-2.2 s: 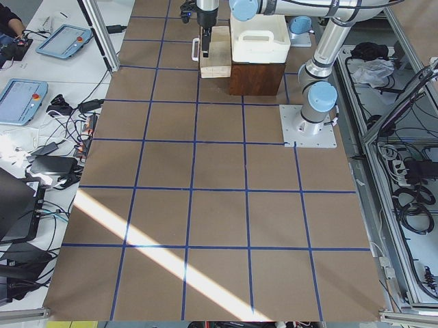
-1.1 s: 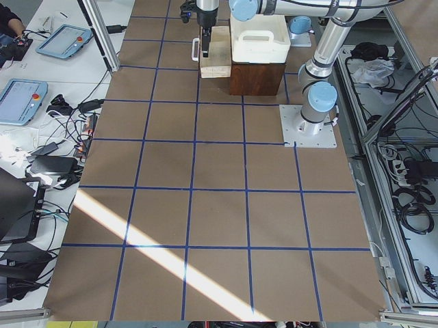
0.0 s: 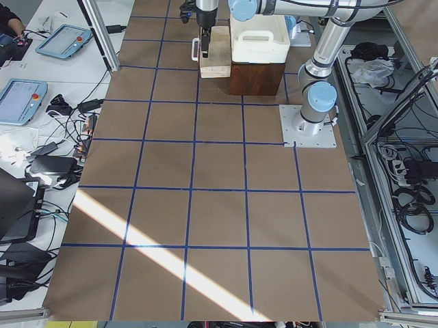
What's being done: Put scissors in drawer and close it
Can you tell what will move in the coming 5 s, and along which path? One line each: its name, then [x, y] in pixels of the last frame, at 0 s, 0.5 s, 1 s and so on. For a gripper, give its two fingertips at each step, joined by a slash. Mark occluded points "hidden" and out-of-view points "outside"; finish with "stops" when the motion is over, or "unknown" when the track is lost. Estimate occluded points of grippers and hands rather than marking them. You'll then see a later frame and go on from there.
robot's right gripper: outside [191, 4]/[179, 1] [190, 9]/[177, 7] [192, 7]/[180, 5] [193, 6]/[180, 5] [188, 3]/[177, 4] [187, 5]/[178, 7] [189, 4]/[180, 8] [189, 6]/[181, 10] stops

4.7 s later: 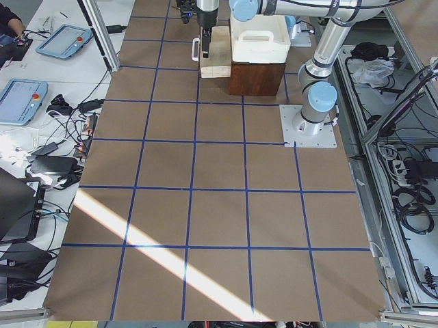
orange-handled scissors: hidden hidden hidden hidden hidden hidden hidden [199, 22] [205, 32] [212, 44] [214, 48]
robot's right gripper: [188, 8]/[181, 11] [185, 8]/[181, 9] [185, 8]/[182, 9] outside/[181, 0] outside outside outside [206, 19]/[201, 18] [213, 36]/[208, 35] [215, 43]/[210, 42] [217, 49]/[212, 48]

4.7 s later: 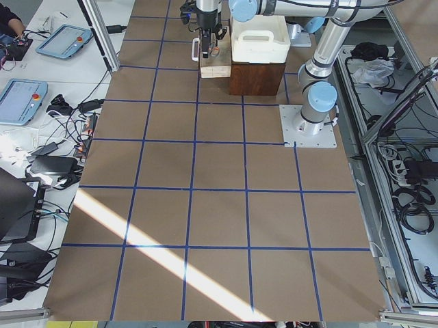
orange-handled scissors: [213, 46] [214, 49] [215, 52] [216, 54] stops
robot's left gripper: [206, 58]/[207, 45] [206, 59]/[207, 45] [206, 59]/[207, 45] [206, 59]/[207, 45] [206, 59]/[207, 45] [206, 59]/[207, 45] [205, 59]/[207, 46] [206, 59]/[207, 45] [204, 61]/[206, 48] [198, 66]/[199, 53] [189, 64]/[190, 51]
robot's right gripper: [216, 44]/[211, 44] [218, 49]/[213, 48] [220, 51]/[215, 51] [219, 52]/[214, 52] [220, 53]/[215, 52] [219, 55]/[214, 55] [221, 54]/[212, 54] [226, 41]/[209, 41] [223, 24]/[206, 23] [214, 3]/[197, 1] outside

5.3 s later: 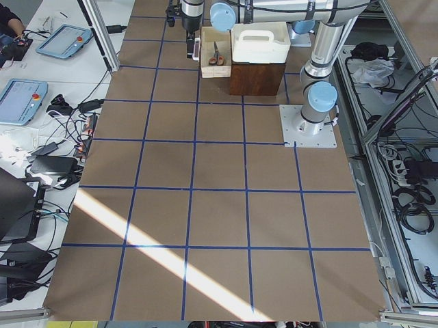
orange-handled scissors: [216, 55] [216, 55] [216, 55] [216, 55] [216, 55] [217, 55] [217, 55] [221, 55] [225, 55] [229, 55] hidden
wooden drawer with white handle: [216, 52] [216, 52] [216, 52] [216, 52] [216, 52] [216, 52] [217, 52] [221, 52] [226, 52] [230, 52] [235, 52]
robot's left gripper: [189, 59]/[189, 45] [187, 57]/[186, 44] [184, 59]/[183, 46] [186, 62]/[185, 49] [188, 64]/[187, 52] [191, 66]/[190, 54] [194, 65]/[193, 54] [198, 64]/[196, 53] [203, 64]/[201, 53] [208, 64]/[206, 54] [213, 65]/[211, 55]

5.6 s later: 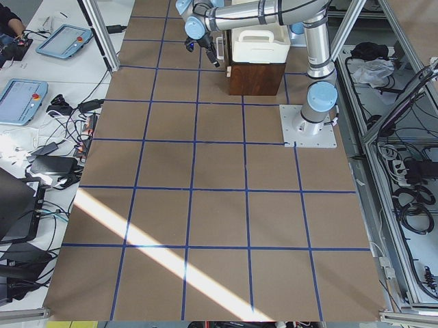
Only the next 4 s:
robot's left gripper: [218, 66]/[217, 57] [222, 66]/[221, 56] [223, 66]/[222, 57] [219, 65]/[217, 55] [194, 66]/[193, 54] [175, 61]/[175, 48] [176, 51]/[178, 38] [191, 53]/[191, 38] [197, 58]/[196, 43]

